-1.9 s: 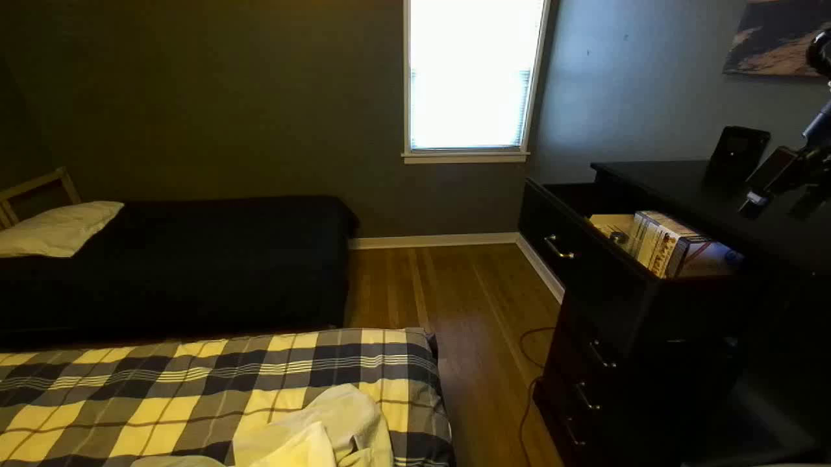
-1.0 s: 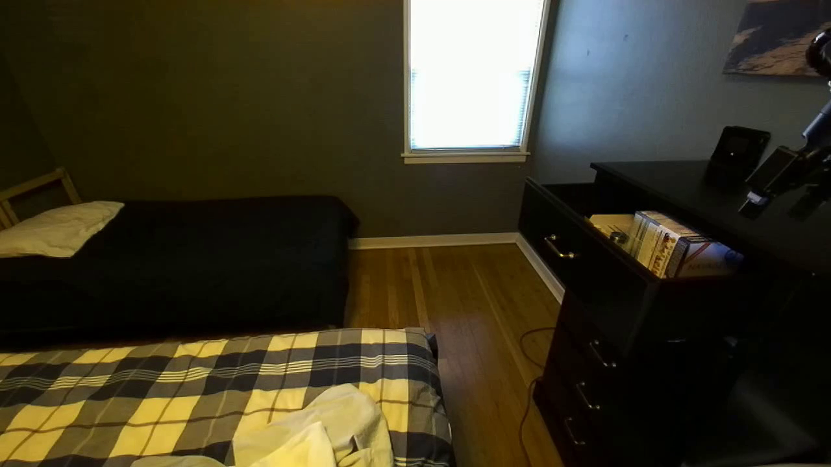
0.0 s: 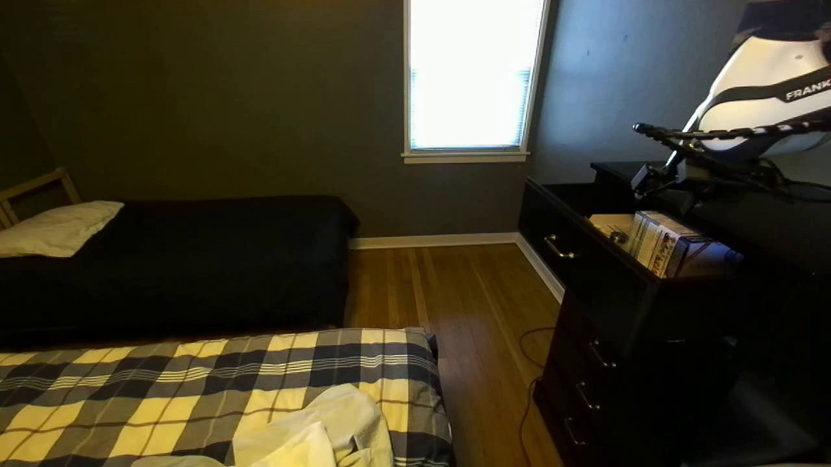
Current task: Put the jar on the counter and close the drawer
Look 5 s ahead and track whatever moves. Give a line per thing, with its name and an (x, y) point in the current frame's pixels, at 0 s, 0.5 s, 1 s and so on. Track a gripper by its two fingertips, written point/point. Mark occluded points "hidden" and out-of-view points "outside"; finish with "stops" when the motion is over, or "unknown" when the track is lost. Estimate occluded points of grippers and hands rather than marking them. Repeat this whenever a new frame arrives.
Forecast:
small clear glass jar: (615, 248) (615, 248) (615, 248) (615, 248) (615, 248) (615, 248) (615, 248) (621, 216) (653, 167) (719, 143) (784, 156)
gripper: (682, 212)/(639, 207) (649, 210)/(611, 200) (635, 222)/(600, 209) (639, 233)/(605, 222) (643, 238)/(609, 227) (640, 242)/(607, 230) (630, 244)/(612, 238) (627, 212)/(608, 206) (668, 155)/(647, 150) (739, 129)/(720, 123) (812, 143)/(795, 135)

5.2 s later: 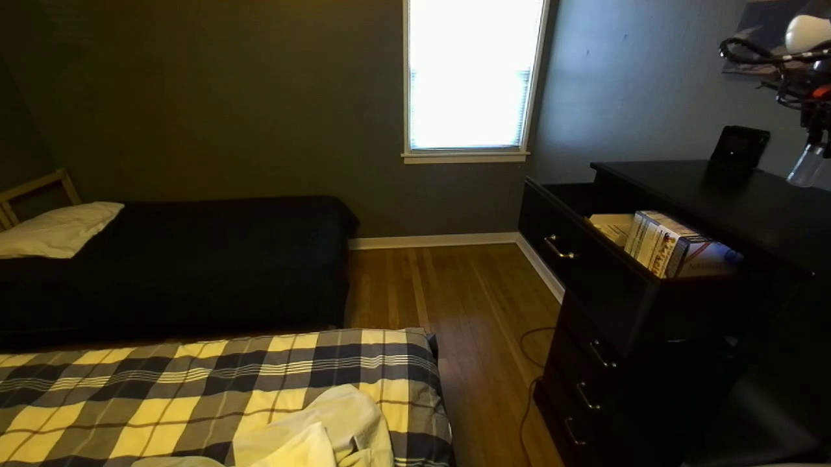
small clear glass jar: (808, 165) (815, 194) stops
gripper: (830, 155)/(814, 147) outside/(824, 178) outside/(813, 167) (774, 146)/(738, 132) (671, 170)/(633, 158) (609, 196)/(570, 185) (608, 195)/(569, 184) (570, 214)/(540, 200) (576, 227)/(554, 210) (583, 238)/(564, 222) (596, 242)/(577, 228)

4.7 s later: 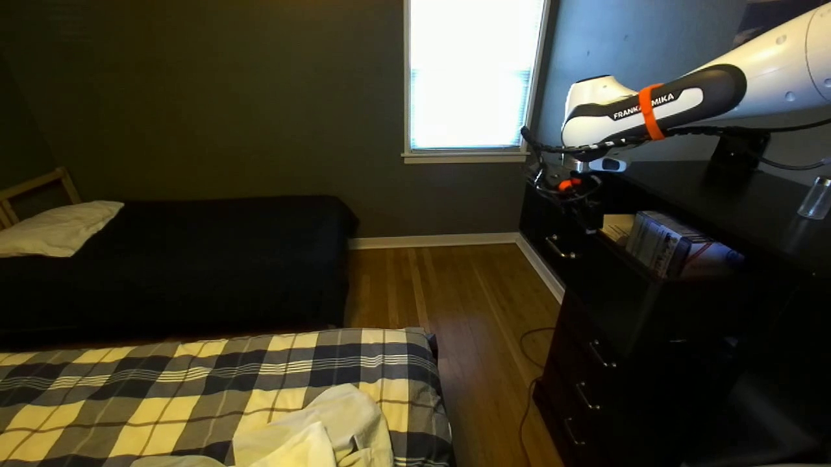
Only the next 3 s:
black drawer with metal handle: (625, 253) (638, 252) (651, 252) (665, 251) (682, 250) (697, 249) (701, 249)
gripper: (588, 241)/(570, 225) (604, 241)/(583, 227) (615, 234)/(589, 219) (622, 239)/(594, 223) (652, 237)/(623, 221) (673, 239)/(643, 222) (674, 238)/(641, 223)

